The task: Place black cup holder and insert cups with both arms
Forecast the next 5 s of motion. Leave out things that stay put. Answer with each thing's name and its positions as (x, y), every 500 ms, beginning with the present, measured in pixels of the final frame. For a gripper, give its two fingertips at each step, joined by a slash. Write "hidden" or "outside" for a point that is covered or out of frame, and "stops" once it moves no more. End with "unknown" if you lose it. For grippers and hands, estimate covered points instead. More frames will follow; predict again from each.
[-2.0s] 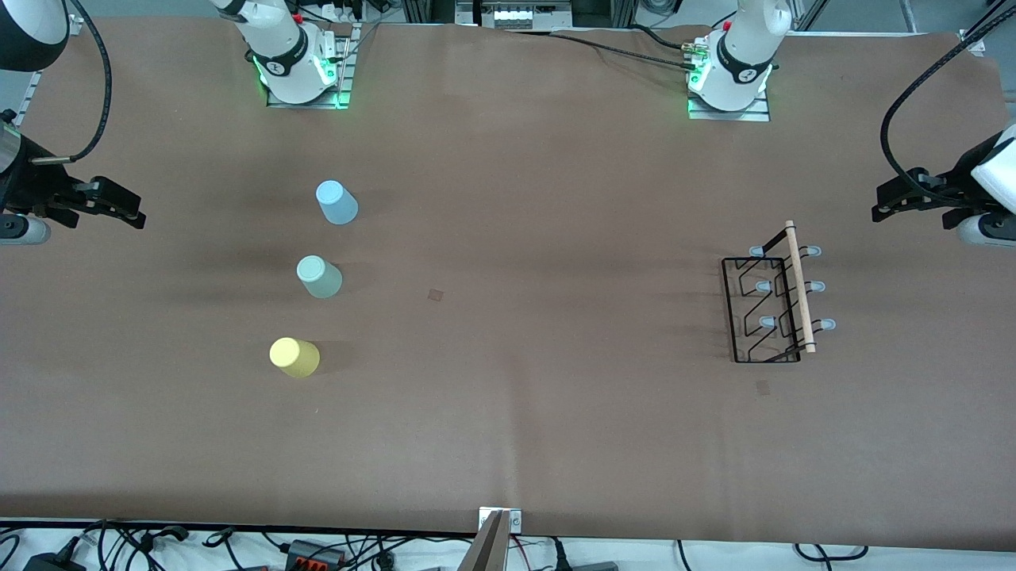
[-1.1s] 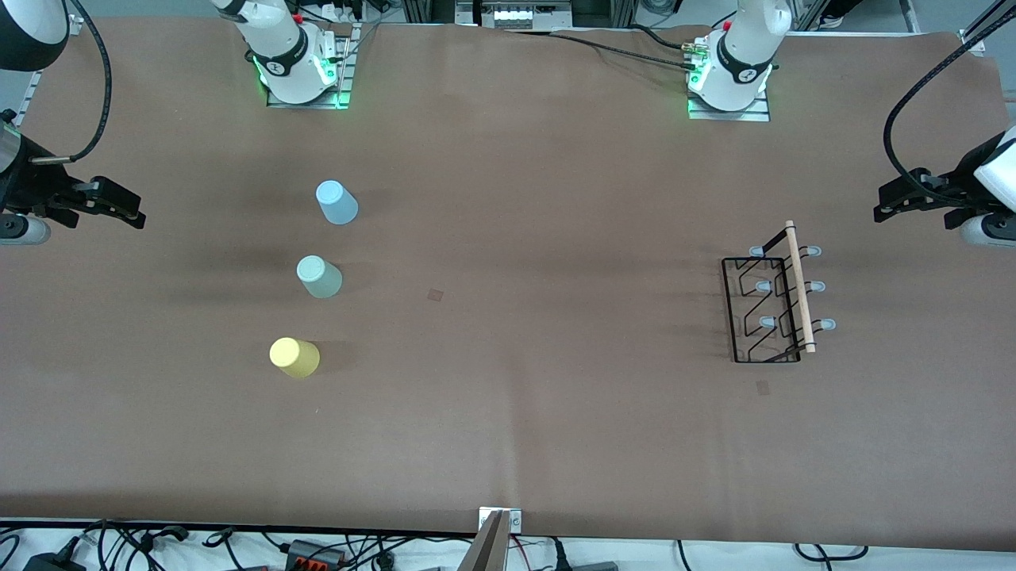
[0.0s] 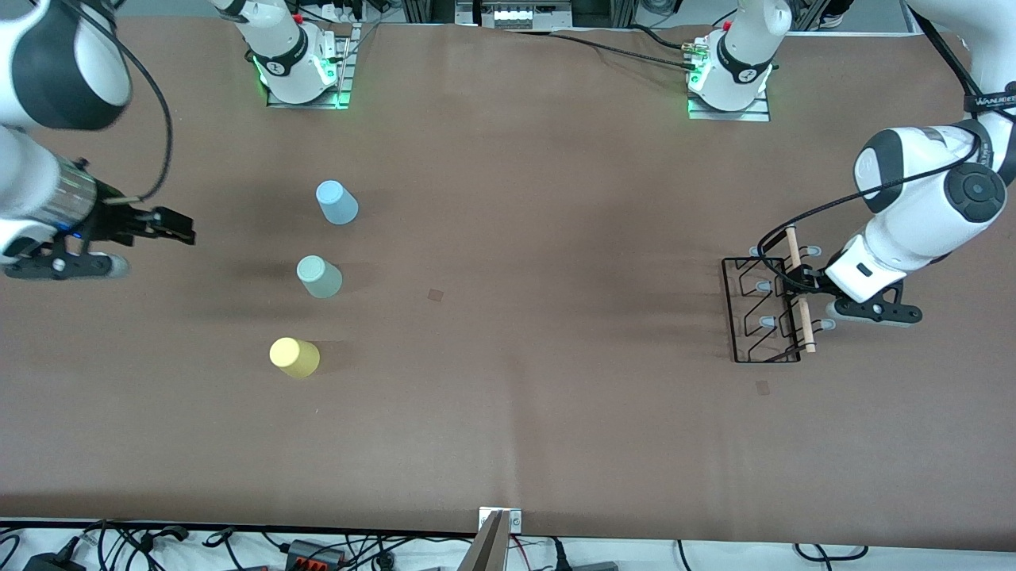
black wire cup holder with wooden handle: (775, 300) (775, 300) (772, 298) (690, 289) (616, 285) (547, 285) (495, 285) stops
pale green cup: (319, 276) (319, 276) (319, 276) (319, 276) (317, 277) (315, 278) (310, 280) (300, 284) (320, 280) (385, 254) (434, 233)
robot's left gripper: (788, 297)/(836, 302) (789, 293)/(817, 295) (790, 289)/(798, 290) (722, 276)/(731, 277) (594, 268)/(602, 269) (501, 277)/(509, 278) (481, 266)/(488, 267) (481, 276)/(499, 276) (531, 299)/(580, 293) (740, 319)/(790, 292) (905, 279)/(954, 246)
robot's right gripper: (134, 241)/(190, 240) (178, 265)/(230, 262) (244, 284)/(292, 283) (287, 275)/(329, 278) (294, 267)/(335, 271) (295, 265)/(330, 270) (285, 269)/(315, 273) (274, 272)/(305, 276) (285, 272)/(317, 274) (364, 239)/(396, 243) (429, 203)/(460, 210)

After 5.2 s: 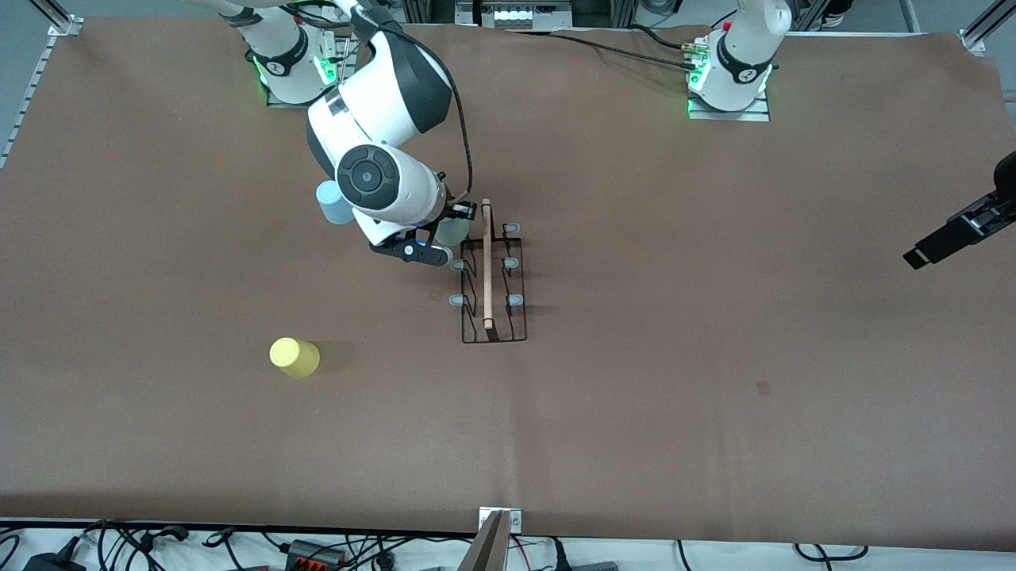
yellow cup: (294, 357) (294, 357) (294, 357) (294, 357) (294, 357) (294, 357) (294, 357) (295, 356) (325, 337) (388, 306) (426, 303)
robot's left gripper: (911, 262)/(963, 230) (932, 249)/(995, 233) (908, 222)/(968, 208) (907, 213)/(969, 200) (896, 199)/(960, 188) (899, 201)/(962, 190) (895, 202)/(958, 191) (872, 193)/(935, 185) (858, 187)/(918, 182) (866, 177)/(928, 173) (858, 182)/(920, 178)
robot's right gripper: (431, 205)/(462, 212) (445, 208)/(475, 215) (440, 216)/(474, 225) (392, 254)/(435, 276) (265, 341)/(308, 357) (255, 352)/(298, 359) (260, 351)/(303, 357) (269, 352)/(300, 356) (297, 335)/(328, 336) (372, 294)/(405, 299) (409, 295)/(441, 303)

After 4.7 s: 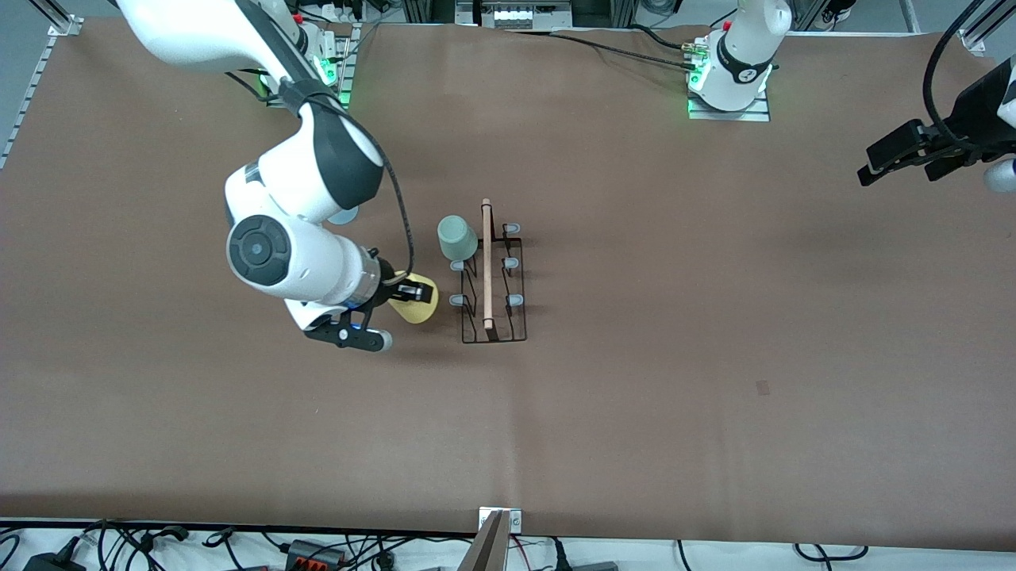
yellow cup: (413, 297) (435, 308) (448, 306) (457, 305) (462, 308) stops
robot's left gripper: (863, 180)/(925, 176) (849, 180)/(911, 178) (863, 185)/(928, 181) (878, 206)/(946, 199) (879, 210)/(947, 202) (880, 210)/(948, 202) (880, 207)/(948, 199) (883, 207)/(950, 199) (888, 207)/(954, 198) stops
robot's right gripper: (391, 290)/(424, 296) (414, 300)/(446, 308) (428, 299)/(459, 307) (438, 294)/(468, 301) (441, 292)/(478, 299) (394, 309)/(440, 320) (262, 326)/(314, 336) (148, 309)/(206, 318) (51, 272)/(118, 275) (72, 235)/(136, 239) (70, 221)/(133, 224)

